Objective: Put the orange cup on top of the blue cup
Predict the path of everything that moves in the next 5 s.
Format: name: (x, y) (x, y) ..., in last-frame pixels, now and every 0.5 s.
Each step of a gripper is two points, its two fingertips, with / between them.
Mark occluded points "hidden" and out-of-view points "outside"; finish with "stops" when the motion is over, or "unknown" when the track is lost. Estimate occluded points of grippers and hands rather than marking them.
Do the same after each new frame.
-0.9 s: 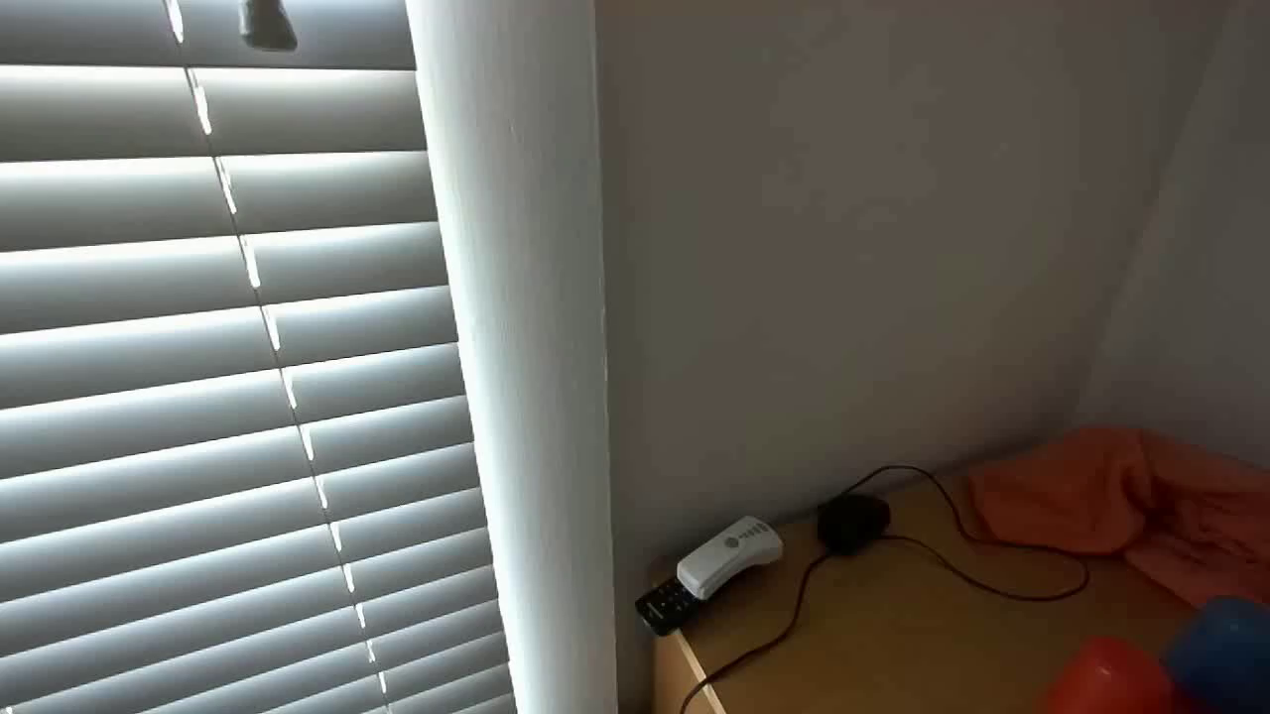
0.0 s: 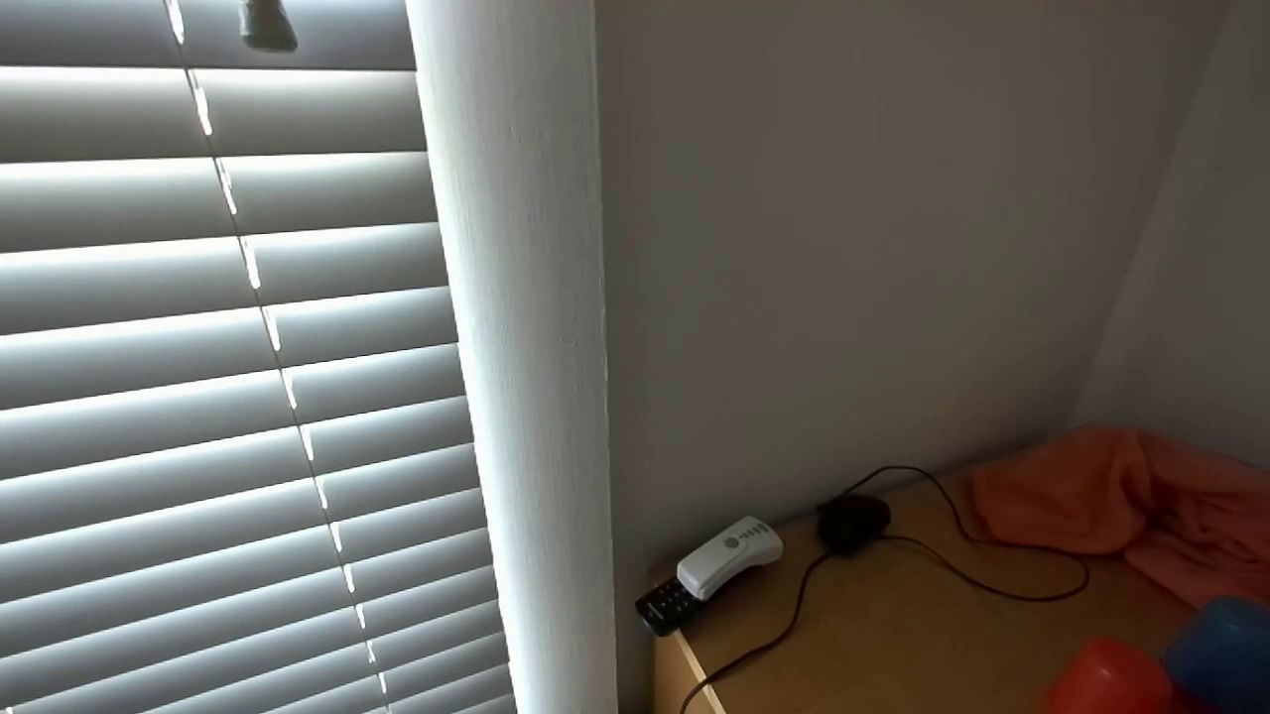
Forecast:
orange cup: (1107, 692) (1107, 692) (1107, 692) (1107, 692) (1107, 692) (1107, 692) (1107, 692) (1109, 693) (1117, 689) (1130, 633) (1144, 577)
black robot gripper: outside outside outside (1165, 608)/(1254, 653) (1119, 628)/(1224, 674) (1118, 651)/(1221, 694) (1109, 661)/(1215, 703) (1082, 652)/(1197, 699) (1088, 650)/(1198, 696) (1103, 590)/(1209, 638) (1119, 530)/(1220, 580)

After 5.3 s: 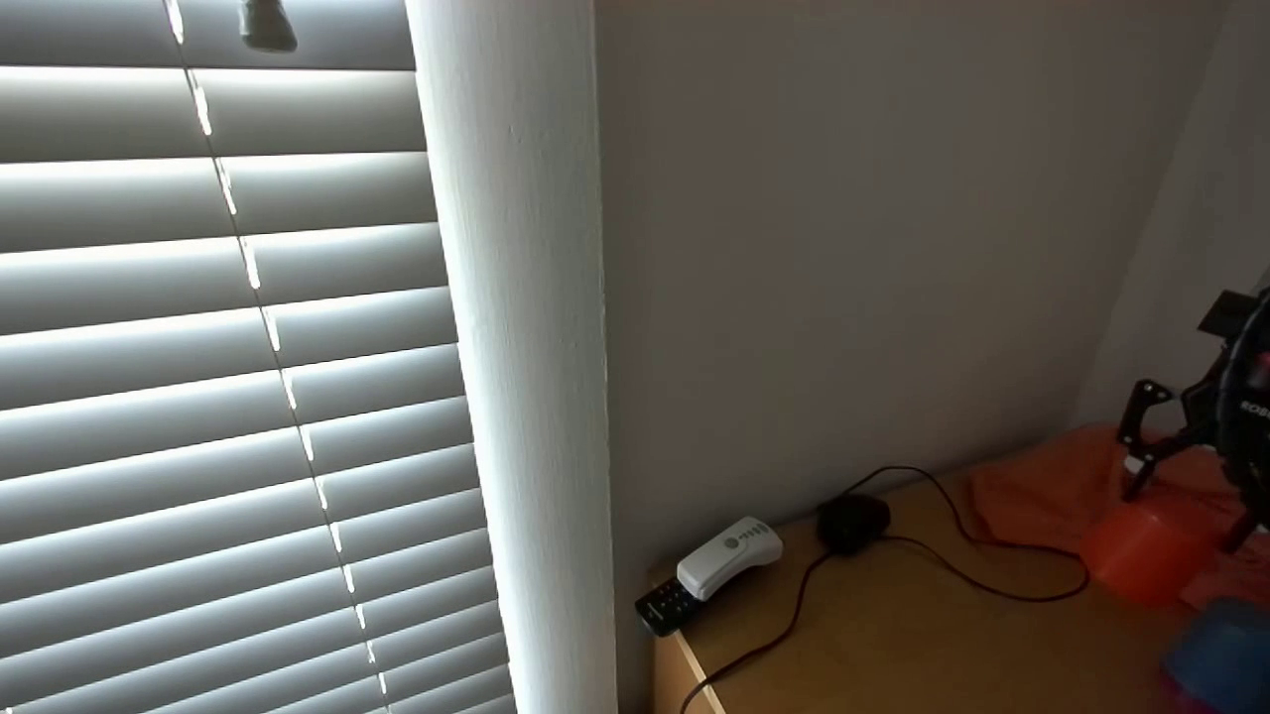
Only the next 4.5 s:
orange cup: (1151, 547) (1199, 515) (1220, 524) (1245, 551) (1260, 579) (1256, 595) (1240, 627) (1232, 645) stops
black robot gripper: (1127, 498)/(1226, 549) (1183, 461)/(1266, 513) (1207, 466)/(1268, 517) (1232, 488)/(1268, 539) (1242, 515)/(1268, 566) (1233, 533)/(1268, 583) (1218, 523)/(1268, 577) (1220, 491)/(1268, 548) (1241, 455)/(1268, 511) (1266, 428)/(1268, 484)

